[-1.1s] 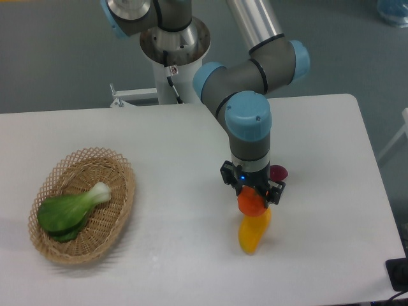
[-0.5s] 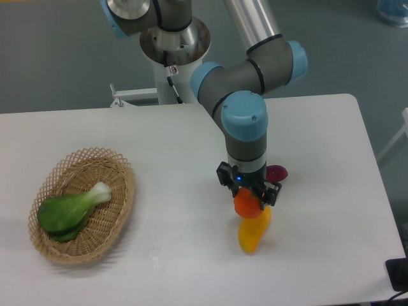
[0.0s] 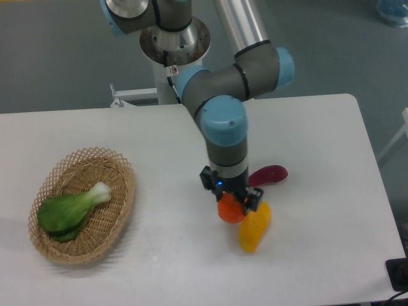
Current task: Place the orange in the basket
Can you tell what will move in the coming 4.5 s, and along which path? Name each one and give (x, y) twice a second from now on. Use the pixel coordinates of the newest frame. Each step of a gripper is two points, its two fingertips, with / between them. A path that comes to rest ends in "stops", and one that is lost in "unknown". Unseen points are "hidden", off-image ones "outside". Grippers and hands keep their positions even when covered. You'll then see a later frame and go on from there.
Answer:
orange: (232, 208) (187, 219) (128, 237) (86, 245) (82, 241) (94, 236) stops
gripper: (243, 210)/(222, 201) (193, 223)/(174, 212) (139, 238)/(122, 227) (91, 249)/(77, 236) (85, 247)/(64, 230) (87, 247)/(64, 228) (154, 251)/(123, 238) (216, 230)/(180, 223) (263, 221)/(226, 214) (298, 200)/(261, 189)

